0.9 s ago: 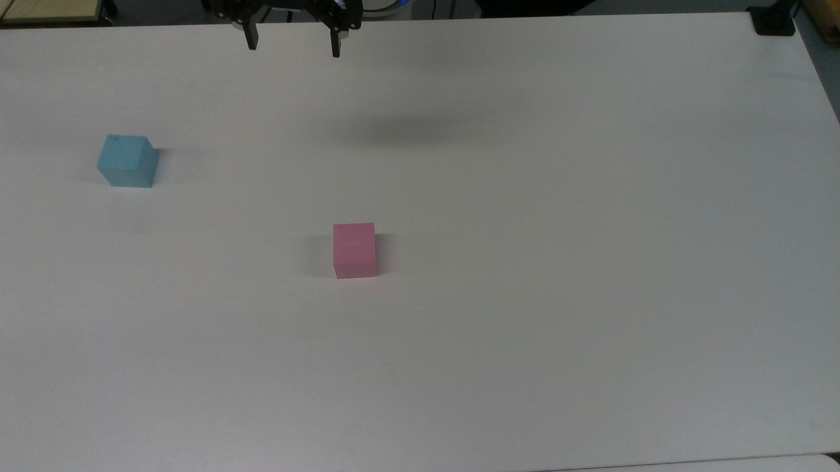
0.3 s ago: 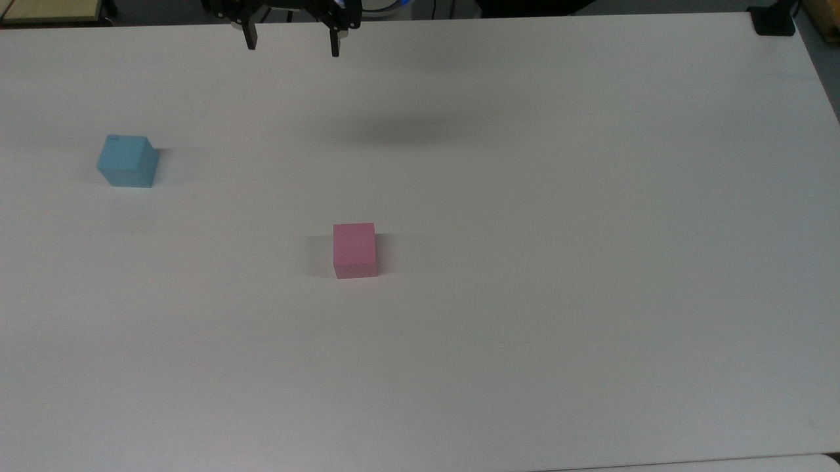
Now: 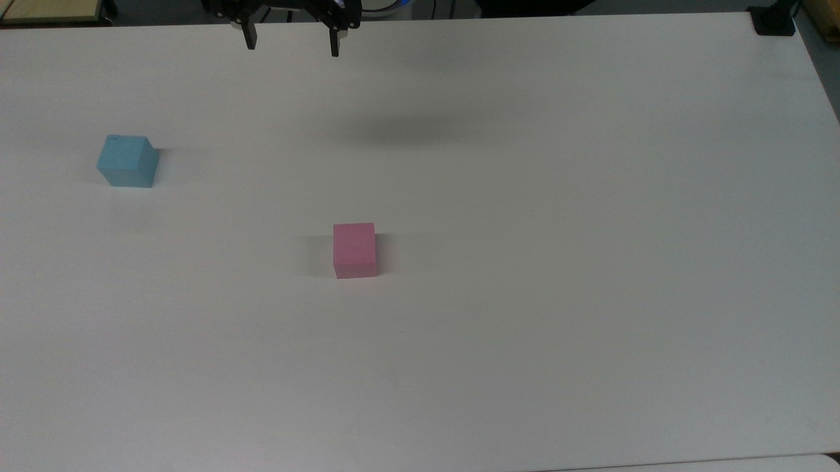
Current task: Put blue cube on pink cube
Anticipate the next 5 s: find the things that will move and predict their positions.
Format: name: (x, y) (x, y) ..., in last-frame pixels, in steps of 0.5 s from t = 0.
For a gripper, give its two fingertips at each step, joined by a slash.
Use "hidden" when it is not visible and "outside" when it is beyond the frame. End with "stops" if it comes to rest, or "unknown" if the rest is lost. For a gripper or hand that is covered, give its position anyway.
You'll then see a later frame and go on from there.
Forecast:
black two-finger gripper: (252, 49)/(335, 56) (249, 47)/(332, 56) (241, 48)/(325, 54) (229, 45)/(315, 50) (224, 39)/(310, 46) outside outside (82, 103)/(144, 111) (84, 134)/(142, 142) (90, 148)/(145, 158) (96, 148)/(139, 160)

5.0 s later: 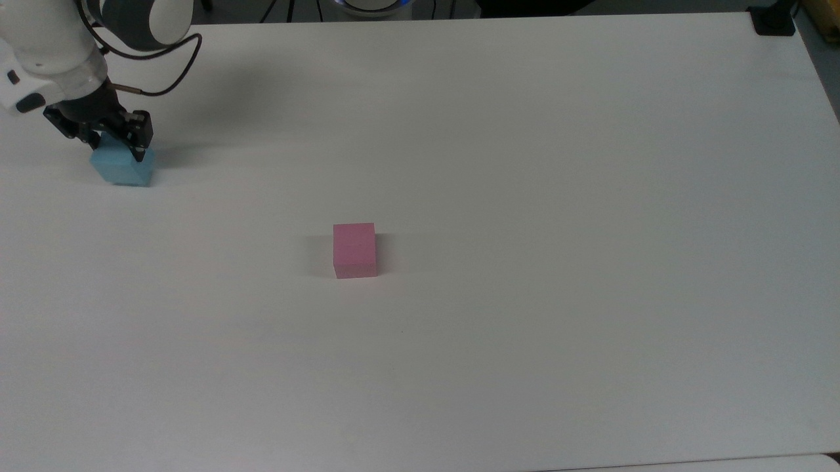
blue cube: (123, 159) (146, 100) (224, 100) (289, 150) (333, 209) (347, 227) (343, 234) stops
black two-finger gripper: (96, 148)/(139, 160) (116, 90)/(165, 100) (193, 89)/(247, 100) (262, 142)/(313, 153) (311, 205)/(356, 211) (324, 222)/(370, 229) (314, 229)/(371, 236) (293, 218)/(365, 229) (253, 150)/(329, 169) (210, 60)/(289, 88) outside

